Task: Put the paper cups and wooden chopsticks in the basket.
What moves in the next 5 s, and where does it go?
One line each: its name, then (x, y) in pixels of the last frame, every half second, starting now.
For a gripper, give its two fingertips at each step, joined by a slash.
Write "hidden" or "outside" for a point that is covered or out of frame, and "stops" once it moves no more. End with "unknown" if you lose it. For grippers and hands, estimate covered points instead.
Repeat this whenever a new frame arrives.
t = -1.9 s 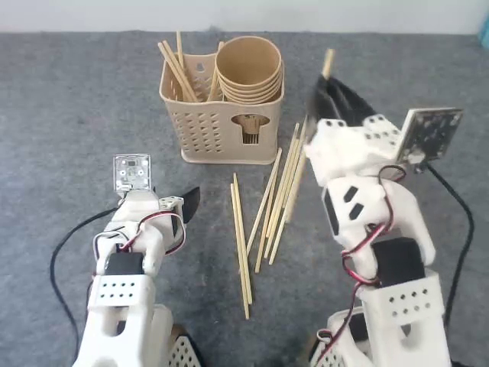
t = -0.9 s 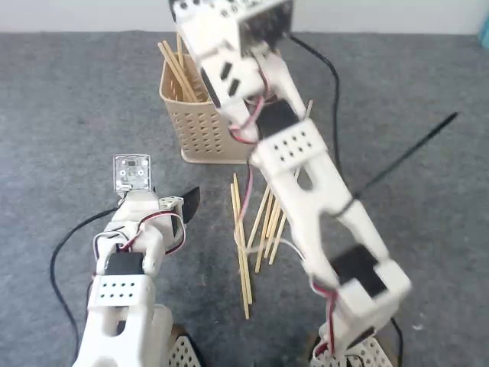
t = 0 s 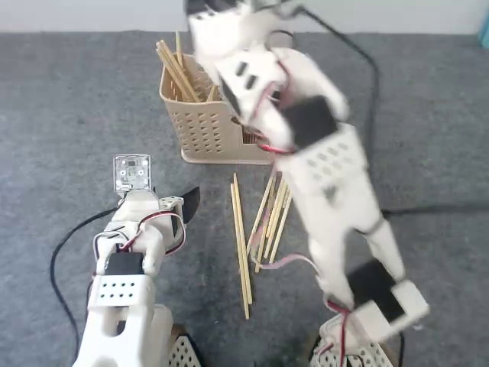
wooden chopstick: (240, 251) (240, 251) (240, 251) (240, 251) (241, 250) (241, 250) (235, 250) (231, 251) (222, 252) (222, 252) (218, 252)
wooden chopstick: (242, 238) (242, 238) (242, 238) (242, 238) (244, 237) (245, 237) (239, 238) (234, 238) (226, 238) stops
left gripper: (154, 187)/(199, 187) (157, 191)/(204, 192) (163, 196)/(210, 197) (185, 204)/(222, 205) (203, 209)/(233, 209) (210, 205)/(238, 206) (213, 207)/(237, 208) (214, 210)/(234, 211) (206, 209)/(225, 209) (203, 209)/(223, 209) (201, 208)/(219, 208)
right gripper: (187, 0)/(222, 0) (271, 99)/(306, 98) (337, 182)/(373, 181) (335, 208)/(366, 210) (333, 224)/(361, 228) stops

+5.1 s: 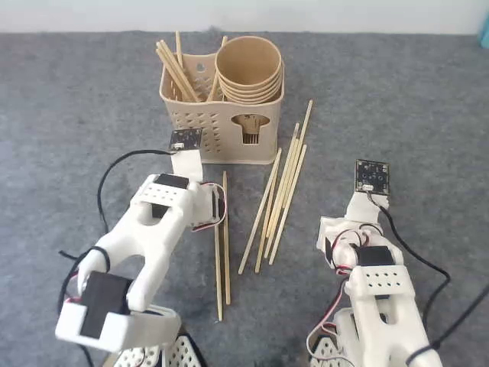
wooden chopstick: (217, 252) (197, 249) (186, 221) (146, 154) (120, 105) (153, 45) (178, 54) (198, 78) (212, 93) stops
left gripper: (200, 207)/(219, 208) (206, 209)/(212, 210) (190, 195)/(197, 196) (144, 145)/(155, 143) (107, 109)/(117, 99) (128, 21)/(139, 18) (166, 7)/(177, 4) (123, 43)/(144, 38) (76, 128)/(105, 124) (98, 213)/(124, 208) (95, 216)/(121, 209)
right gripper: (332, 228)/(359, 231) (332, 228)/(359, 231) (332, 228)/(359, 231) (332, 228)/(359, 231) (332, 228)/(359, 231) (332, 228)/(359, 231) (331, 228)/(358, 231) (331, 229)/(358, 231) (331, 229)/(358, 231) (327, 219)/(355, 220) (270, 208)/(296, 203)

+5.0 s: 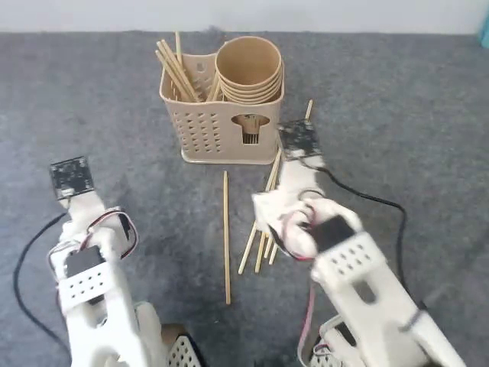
wooden chopstick: (226, 238) (226, 238) (226, 238) (222, 239) (222, 238) (224, 247) (223, 231) (216, 167) (210, 103) (205, 68) (203, 75)
left gripper: (95, 216)/(121, 209) (87, 214)/(112, 207) (90, 210)/(115, 203) (90, 210)/(115, 203) (90, 210)/(115, 203) (90, 209)/(114, 202) stops
right gripper: (270, 208)/(296, 203) (238, 202)/(261, 201) (230, 205)/(251, 205) (222, 211)/(243, 209) (220, 212)/(232, 211) (214, 215)/(222, 214) (210, 190)/(218, 188) (210, 120)/(219, 117) (209, 50)/(220, 47) (200, 6)/(214, 4) (175, 0)/(199, 0)

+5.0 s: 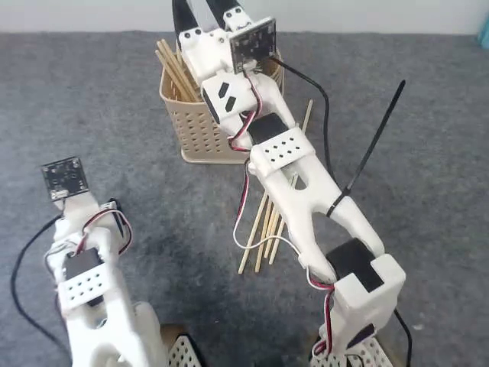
wooden chopstick: (203, 75) (207, 88) stops
wooden chopstick: (288, 204) (288, 204) (288, 204) (288, 204) (288, 204) (288, 204) (288, 203) (288, 202) (288, 202) (289, 201) (299, 204)
right gripper: (175, 0)/(199, 0) (210, 54)/(228, 48) (274, 125)/(291, 125) (305, 179)/(327, 180) (300, 190)/(321, 193) (295, 190)/(315, 195) (295, 190)/(315, 194) (294, 189)/(315, 194) (291, 189)/(310, 194) (292, 186)/(307, 190) (305, 186)/(314, 189)

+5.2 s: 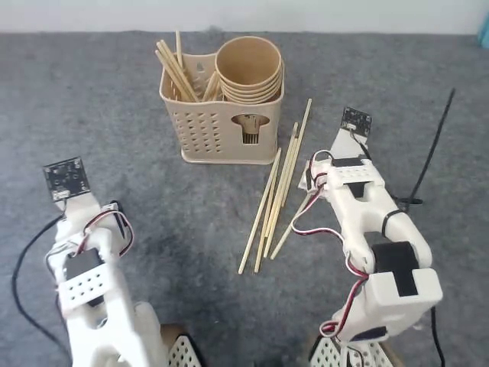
wooden chopstick: (303, 206) (310, 208) (302, 196) (306, 190) (307, 190) (309, 190) (310, 190) (312, 187) (315, 183) stops
wooden chopstick: (260, 211) (260, 211) (260, 211) (260, 211) (258, 215) (256, 218) (254, 222) (251, 218) (247, 215) stops
left gripper: (91, 207)/(116, 200) (97, 206)/(122, 200) (170, 197)/(198, 201) (214, 192)/(238, 198) (226, 199)/(245, 204) (238, 206)/(252, 211) (251, 213)/(259, 217) (225, 196)/(233, 199) (200, 179)/(207, 180) (192, 182)/(214, 188) (200, 191)/(234, 204)
right gripper: (311, 186)/(318, 190) (316, 188)/(323, 190) (303, 173)/(312, 174) (309, 167)/(318, 168) (310, 167)/(319, 168) (311, 167)/(320, 168) (313, 167)/(321, 168) (315, 163)/(324, 165) (318, 160)/(327, 162) stops

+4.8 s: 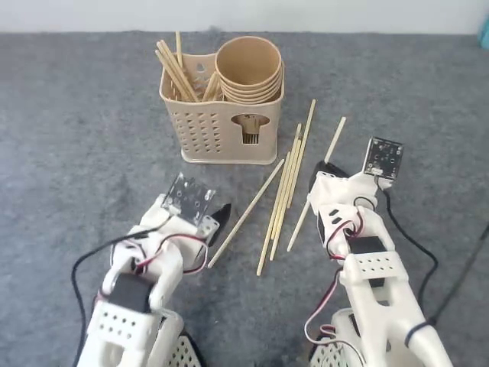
wooden chopstick: (246, 213) (245, 213) (244, 213) (244, 213) (245, 212) (246, 212) (241, 210) (222, 205) (195, 190) (168, 168) (141, 145)
wooden chopstick: (286, 200) (286, 200) (286, 200) (287, 200) (291, 202) (295, 203) stops
wooden chopstick: (286, 181) (286, 181) (286, 181) (286, 182) (289, 185) (292, 189) (290, 193) stops
left gripper: (194, 191)/(231, 204) (209, 192)/(240, 204) (224, 193)/(249, 205) (236, 194)/(257, 205) (242, 198)/(256, 207) (248, 203)/(255, 209) (243, 202)/(249, 207) (225, 197)/(231, 202) (198, 184)/(205, 186) (168, 167)/(178, 163) (138, 149)/(151, 140)

